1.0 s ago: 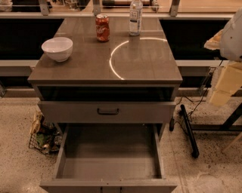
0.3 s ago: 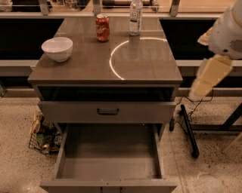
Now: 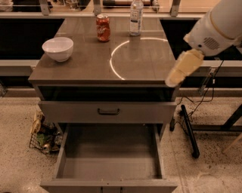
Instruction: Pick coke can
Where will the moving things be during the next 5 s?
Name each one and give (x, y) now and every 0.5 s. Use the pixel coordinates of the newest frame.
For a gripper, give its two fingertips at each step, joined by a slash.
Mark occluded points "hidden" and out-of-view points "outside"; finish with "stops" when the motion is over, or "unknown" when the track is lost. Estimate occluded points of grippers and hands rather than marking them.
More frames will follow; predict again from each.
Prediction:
red coke can: (103, 28) (103, 28) (103, 28) (103, 28) (103, 28) (103, 28) (103, 28) (103, 28) (103, 28) (104, 26) (106, 22)
robot gripper with yellow fingers: (169, 84)/(184, 38) (142, 70)/(164, 36) (120, 52)/(146, 27) (117, 48)/(143, 25) (109, 48)/(134, 26) (100, 46)/(124, 27) (95, 42)/(120, 26) (91, 37)/(116, 25) (90, 31)/(113, 21) (93, 25)/(111, 21) (96, 21)/(112, 17)

